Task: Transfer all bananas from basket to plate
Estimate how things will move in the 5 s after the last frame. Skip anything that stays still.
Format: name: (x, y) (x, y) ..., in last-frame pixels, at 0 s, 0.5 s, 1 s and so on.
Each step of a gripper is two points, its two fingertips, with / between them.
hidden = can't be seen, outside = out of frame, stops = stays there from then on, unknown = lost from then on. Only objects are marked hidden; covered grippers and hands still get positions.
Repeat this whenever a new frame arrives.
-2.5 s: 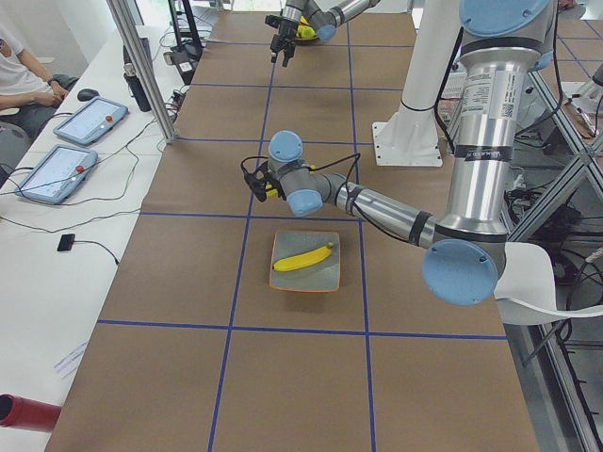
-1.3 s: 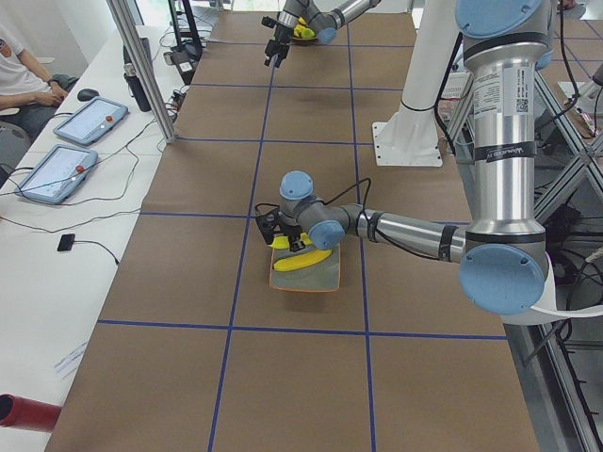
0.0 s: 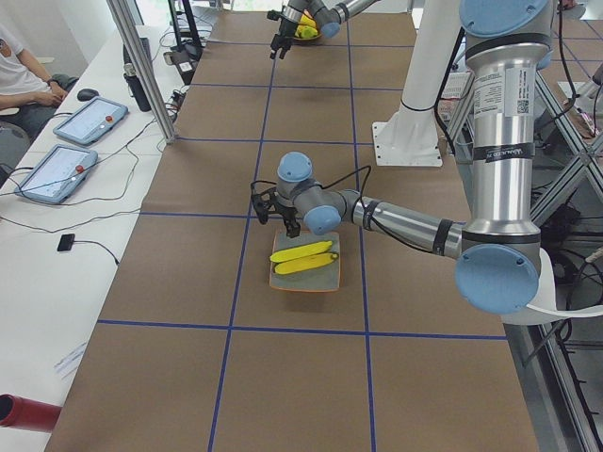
robot's left gripper: (289, 236)/(279, 213) (278, 212)/(270, 188) (274, 204)/(267, 180) (273, 203)/(266, 179) (273, 201)/(265, 177) (273, 200)/(265, 176) (275, 192)/(266, 168) (276, 187)/(267, 163) stops
robot's right gripper: (272, 60)/(280, 60) (286, 39)/(292, 34) (296, 20)/(301, 12) (296, 17)/(301, 6) (294, 19)/(298, 8) (302, 21)/(306, 9) (299, 22)/(304, 10) (302, 22)/(307, 11) (303, 23)/(307, 12) (303, 22)/(305, 17) (301, 22)/(303, 17)

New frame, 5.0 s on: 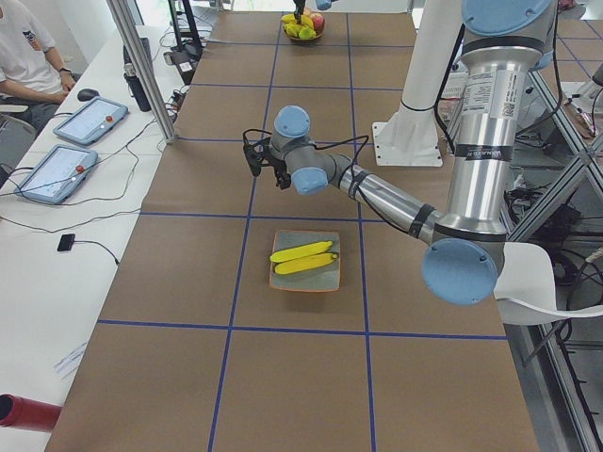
yellow banana: (298, 19) (297, 6) (291, 6) (282, 13) (286, 37) (296, 69) (296, 74) stops
robot's left gripper: (278, 184)/(268, 160) (278, 183)/(268, 158) (276, 179)/(266, 154) (269, 157)/(257, 134) (270, 138)/(258, 116) (276, 125)/(263, 103) (283, 109)/(271, 87) (286, 99)/(274, 78) (285, 94)/(273, 73) stops
robot's right gripper: (301, 22)/(303, 17) (301, 9)/(302, 3) (292, 4)/outside (283, 21)/(284, 18) (284, 50)/(285, 48) (289, 68)/(290, 67) (292, 76)/(292, 76) (295, 81)/(295, 82) (299, 83)/(299, 84) stops

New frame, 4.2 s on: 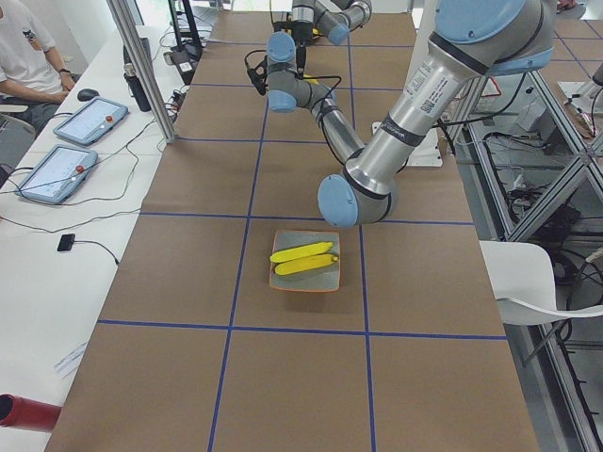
yellow banana: (299, 78) (300, 77) (301, 75) (301, 74) (300, 80) (298, 87) (290, 132) (287, 171) (292, 200) (297, 229) (299, 237)
robot's left gripper: (285, 93)/(273, 72) (286, 92)/(274, 72) (285, 88)/(277, 75) (284, 85)/(279, 76) (284, 86)/(279, 78) (283, 96)/(278, 87) (276, 134)/(270, 125) (276, 180)/(270, 172) (283, 222)/(279, 213) (283, 242)/(280, 233) (287, 246)/(283, 238)
robot's right gripper: (300, 82)/(300, 83) (301, 79)/(301, 81) (301, 79)/(300, 81) (301, 78)/(300, 81) (301, 70)/(301, 76) (301, 64)/(301, 70) (290, 61)/(292, 64) (282, 58)/(287, 59) stops

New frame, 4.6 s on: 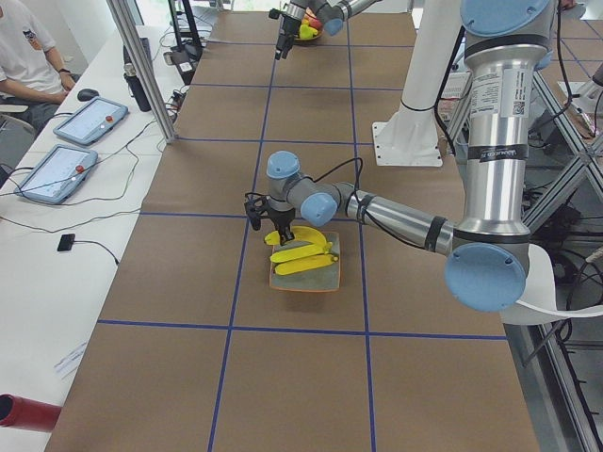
robot's left gripper: (283, 244)/(279, 235) (288, 246)/(284, 238) (291, 249)/(287, 241) (293, 251)/(284, 231) (286, 223)/(279, 201) (279, 201)/(273, 179) (278, 198)/(272, 176) stops
robot's right gripper: (277, 60)/(284, 59) (278, 60)/(284, 59) (278, 60)/(284, 59) (278, 60)/(285, 58) (281, 52)/(287, 49) (290, 34)/(294, 28) (294, 27)/(300, 21) (286, 21)/(292, 14) (282, 20)/(287, 13) (283, 22)/(285, 14) (286, 25)/(288, 17)

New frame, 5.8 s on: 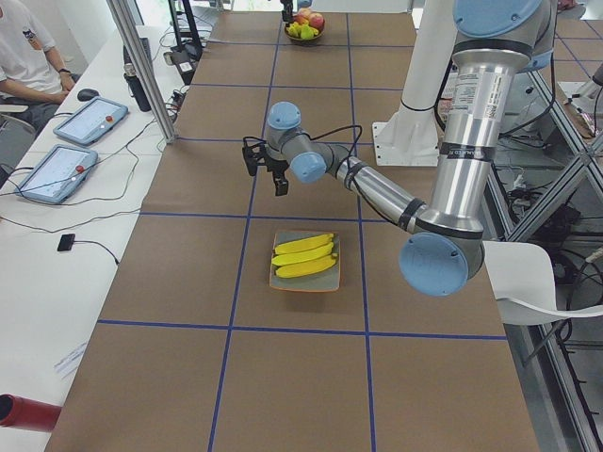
robot's left gripper: (278, 194)/(270, 172) (277, 192)/(270, 170) (277, 189)/(269, 166) (277, 188)/(269, 165) (277, 188)/(269, 165) (277, 186)/(269, 164) (277, 184)/(269, 161) (277, 182)/(269, 159) stops

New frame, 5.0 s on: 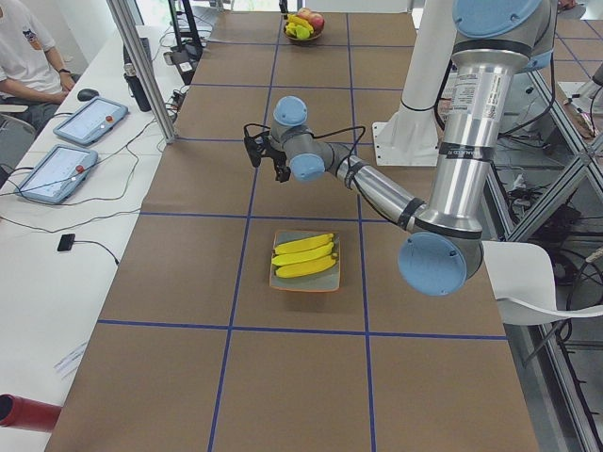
yellow banana: (300, 23) (299, 16) (299, 10) (297, 5) (287, 8) (275, 23) (264, 40) (256, 52) (251, 60) (250, 65) (252, 70)
robot's left gripper: (278, 179)/(268, 155) (278, 179)/(269, 156) (279, 179)/(270, 156) (278, 178)/(270, 154) (277, 172)/(268, 149) (279, 151)/(267, 129) (283, 128)/(268, 109) (283, 110)/(266, 92) (281, 96)/(262, 81) (276, 91)/(255, 78) (276, 88)/(255, 77)
robot's right gripper: (288, 19)/(289, 16) (287, 16)/(287, 13) (286, 6)/(287, 3) outside outside (264, 12)/(267, 10) (253, 31)/(259, 29) (246, 41)/(253, 40) (242, 47)/(250, 47) (244, 55)/(253, 56) (247, 58)/(256, 60)

